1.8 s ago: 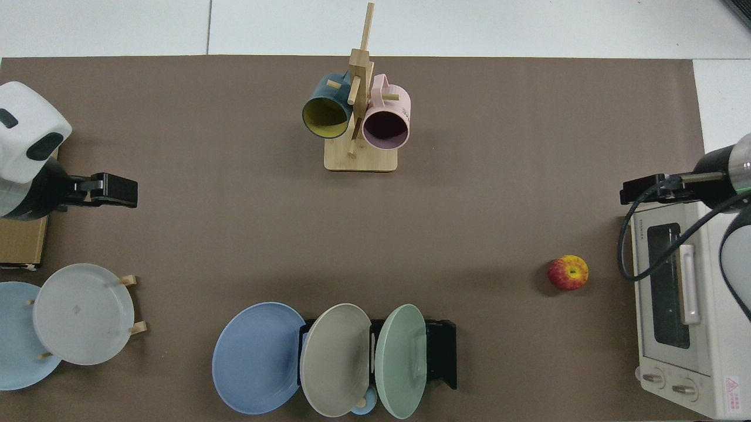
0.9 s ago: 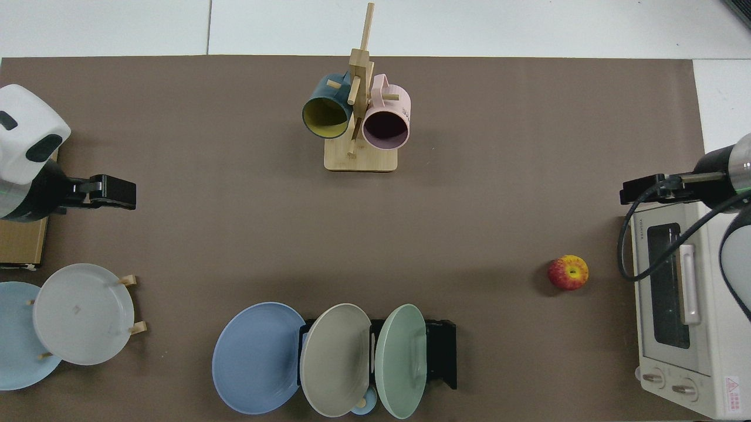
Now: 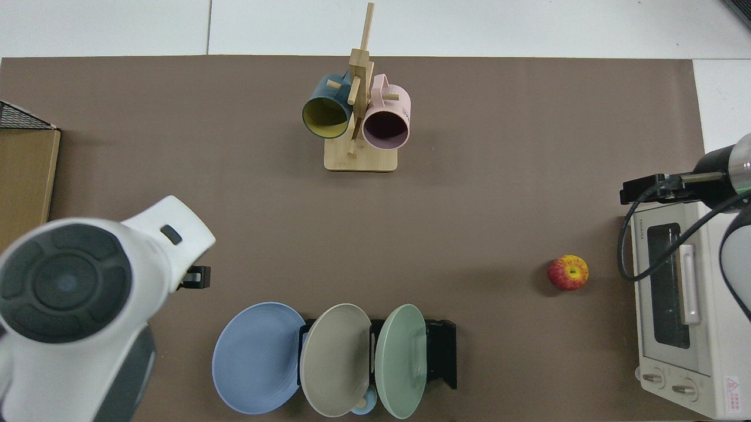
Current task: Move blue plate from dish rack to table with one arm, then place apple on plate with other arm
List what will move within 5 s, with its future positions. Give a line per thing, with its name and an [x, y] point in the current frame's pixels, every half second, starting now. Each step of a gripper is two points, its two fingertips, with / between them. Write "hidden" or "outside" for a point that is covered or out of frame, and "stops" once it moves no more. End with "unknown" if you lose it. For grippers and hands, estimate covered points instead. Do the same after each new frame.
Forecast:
blue plate: [258, 358] [258, 358] [258, 358] [258, 358] [258, 358] [259, 356] [260, 355] [259, 354] [252, 327] [278, 237] [340, 241]
robot's left gripper: [194, 287]/[126, 288] [227, 332]/[168, 341] [241, 347]/[189, 359] [243, 350]/[193, 359] [238, 350]/[204, 355] [223, 347]/[209, 349] [222, 348]/[217, 348] [218, 360]/[213, 361] [181, 325]/[175, 326] [235, 238]/[230, 239] [328, 252]/[324, 252]
robot's right gripper: [683, 197]/[625, 198] [683, 197]/[625, 198] [683, 197]/[625, 198] [683, 197]/[625, 198] [683, 197]/[625, 198] [683, 197]/[625, 198] [683, 197]/[625, 198] [683, 197]/[625, 198] [683, 197]/[625, 198] [683, 196]/[625, 197] [647, 215]/[594, 220]

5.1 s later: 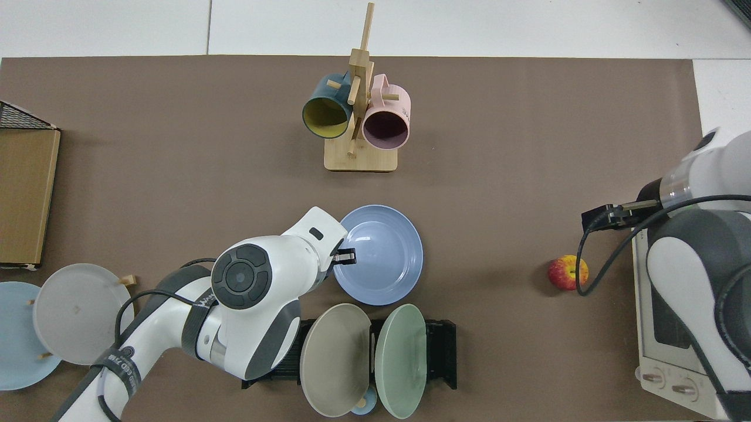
red-yellow apple: [568, 272] [568, 272] [568, 272] [568, 272] [566, 272] [540, 255] [474, 243] [387, 253] [373, 255] stops
robot's left gripper: [336, 255]/[332, 256] [333, 252]/[330, 253] [335, 252]/[323, 253] [326, 241]/[284, 247] [209, 208]/[152, 214] [104, 197]/[40, 205] [76, 203]/[12, 210] [76, 206]/[12, 213] stops
robot's right gripper: [639, 223]/[587, 227] [605, 248]/[560, 251] [595, 261]/[552, 264] [586, 264]/[545, 267] [576, 270]/[544, 273] [558, 246]/[523, 248] [492, 235]/[455, 236] [402, 251]/[366, 248] [392, 252]/[358, 249] [397, 246]/[355, 242] [454, 208]/[406, 210]

